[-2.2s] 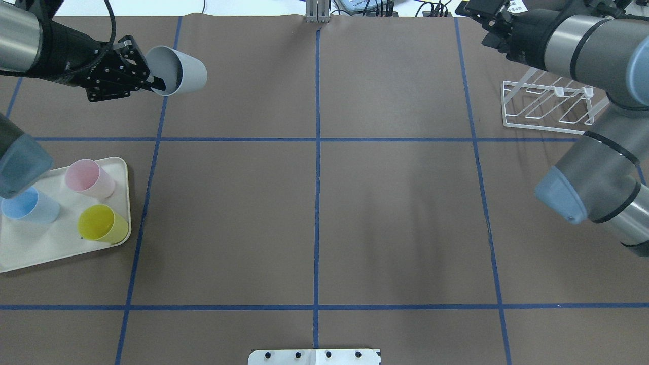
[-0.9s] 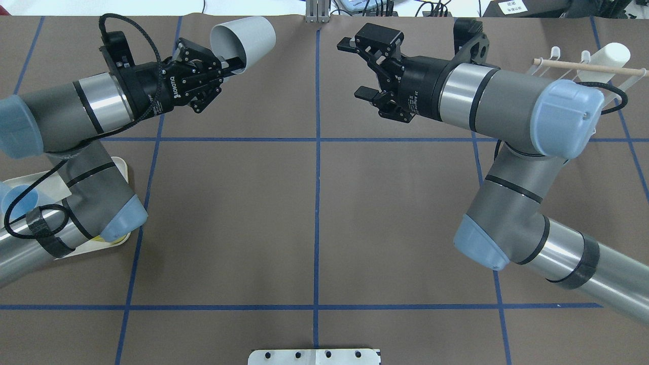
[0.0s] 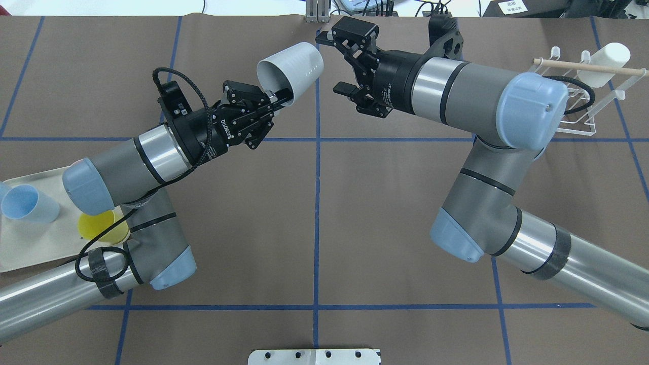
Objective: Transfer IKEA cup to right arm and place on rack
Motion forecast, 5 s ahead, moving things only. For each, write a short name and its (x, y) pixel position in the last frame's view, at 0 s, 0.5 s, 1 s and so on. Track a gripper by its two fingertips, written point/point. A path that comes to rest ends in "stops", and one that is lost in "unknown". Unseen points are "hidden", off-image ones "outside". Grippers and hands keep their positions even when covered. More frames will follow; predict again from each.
gray cup: (291, 72) (308, 75) (315, 78) (317, 81) (333, 63) (364, 36) (398, 17) hidden hidden hidden hidden
robot's left gripper: (292, 96)/(292, 94) (309, 100)/(309, 98) (318, 100)/(318, 98) (319, 102)/(319, 99) (306, 121)/(300, 87) (293, 105)/(290, 65) (230, 74)/(239, 34) (150, 63)/(180, 36) (65, 97)/(108, 90) (11, 111)/(58, 112) outside/(47, 117)
robot's right gripper: (319, 40)/(335, 85) (315, 41)/(331, 87) (311, 48)/(328, 93) (311, 54)/(325, 90) (328, 34)/(339, 68) (365, 6)/(376, 38) outside/(425, 10) outside outside outside outside

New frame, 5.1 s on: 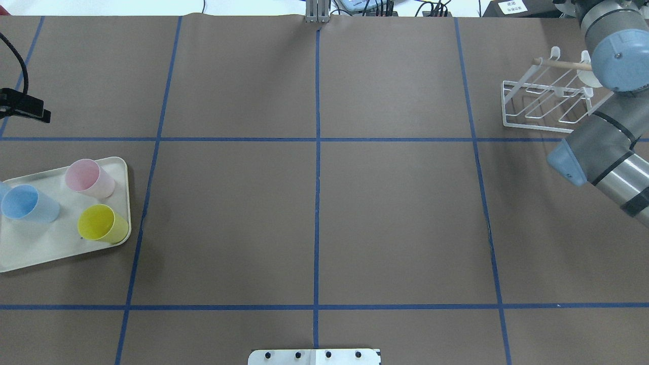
gray cup: hidden hidden hidden (599, 18) (604, 18) (610, 17) (606, 19) (601, 23) (599, 28) (596, 33) (598, 36)
robot's right gripper: outside outside (586, 4)/(620, 5) (577, 14)/(610, 15) (586, 14)/(620, 15) (592, 13)/(625, 15) (587, 14)/(621, 16) (582, 19)/(614, 20) (583, 20)/(616, 21) (577, 27)/(610, 28) (581, 32)/(614, 33)

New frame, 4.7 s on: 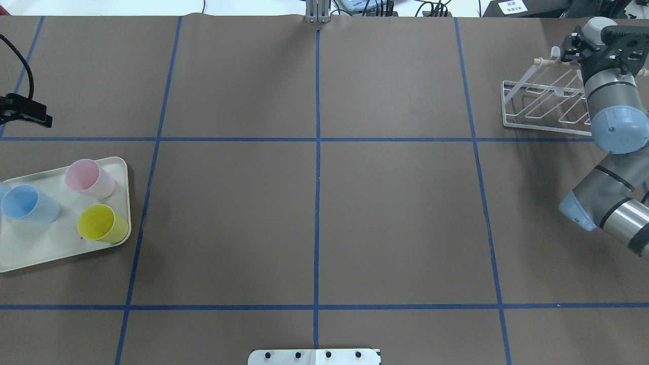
gray cup: (595, 34) (599, 37) (602, 39) (575, 65) (575, 65) (575, 65) (575, 65) (575, 65) (575, 65) hidden hidden
robot's left gripper: (2, 121)/(49, 122) (2, 120)/(49, 121) (3, 120)/(49, 121) (3, 120)/(49, 121) (4, 120)/(50, 122) (2, 120)/(48, 122) outside/(18, 134) outside outside outside outside
robot's right gripper: (577, 29)/(610, 30) (582, 33)/(614, 34) (584, 33)/(617, 35) (581, 33)/(620, 35) (582, 26)/(627, 29) outside outside outside outside/(531, 10) (485, 0)/(518, 21) (479, 7)/(513, 26)

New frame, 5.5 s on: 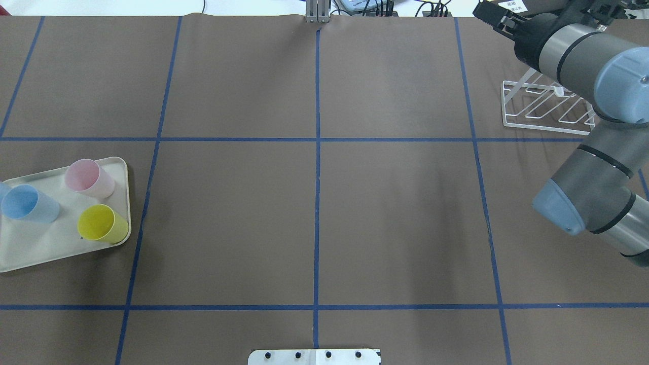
light blue cup: (2, 193) (2, 193) (2, 193) (2, 193) (2, 193) (2, 190) (0, 166) (5, 102) (29, 46) (108, 47) (168, 43)
robot's left gripper: outside outside outside outside outside outside outside outside (9, 53)/(10, 53) (101, 64)/(102, 63) (156, 62)/(156, 61)
robot's right gripper: (477, 10)/(510, 29) (475, 11)/(508, 30) (474, 13)/(507, 32) (469, 17)/(502, 35) (467, 19)/(500, 37) (467, 19)/(500, 38) (466, 21)/(499, 39) (451, 30)/(482, 50) (419, 56)/(447, 80) (381, 64)/(403, 97) (353, 70)/(370, 110)

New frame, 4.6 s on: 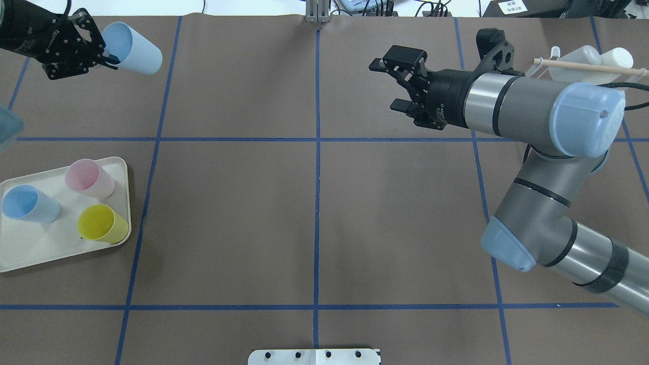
light blue cup: (132, 48) (184, 43) (219, 49) (251, 66) (271, 79) (288, 90) (305, 101) (314, 100) (320, 98) (323, 98) (327, 97)
robot's left gripper: (119, 64)/(120, 63) (175, 65)/(175, 63) (218, 71)/(218, 69) (254, 93)/(253, 91) (287, 117)/(287, 115) (301, 128)/(301, 126) (308, 128)/(307, 127) (311, 127)/(311, 125) (321, 122)/(320, 120) (326, 119)/(326, 118) (330, 121)/(330, 120)
robot's right gripper: (372, 67)/(391, 103) (343, 70)/(359, 111) (323, 62)/(337, 107) (320, 52)/(330, 101) (320, 51)/(329, 101) (322, 53)/(331, 101) (322, 55)/(331, 103) stops

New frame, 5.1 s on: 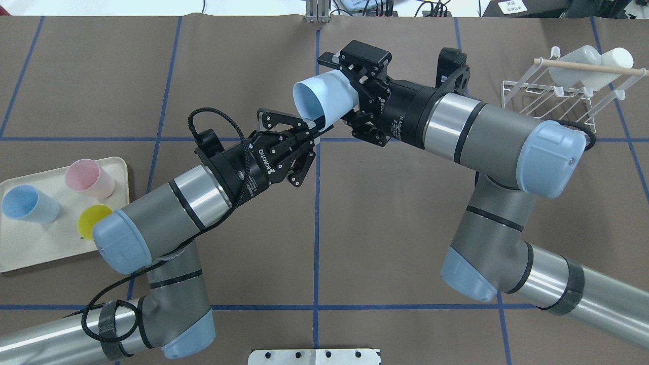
light blue cup: (328, 97) (321, 93) (333, 72) (385, 36) (436, 7) (476, 2) (497, 1) hidden hidden hidden (560, 12)
robot's left gripper: (330, 122)/(329, 120) (331, 134)/(323, 106) (316, 150)/(299, 102) (303, 149)/(290, 106) (294, 136)/(300, 97) (251, 118)/(274, 84) (194, 117)/(228, 90) (141, 115)/(183, 93) (107, 108)/(153, 87) stops
robot's right gripper: (321, 59)/(331, 106) (322, 59)/(329, 94) (338, 36)/(343, 72) outside/(395, 25) outside outside outside outside outside outside/(579, 0) (550, 3)/(580, 10)

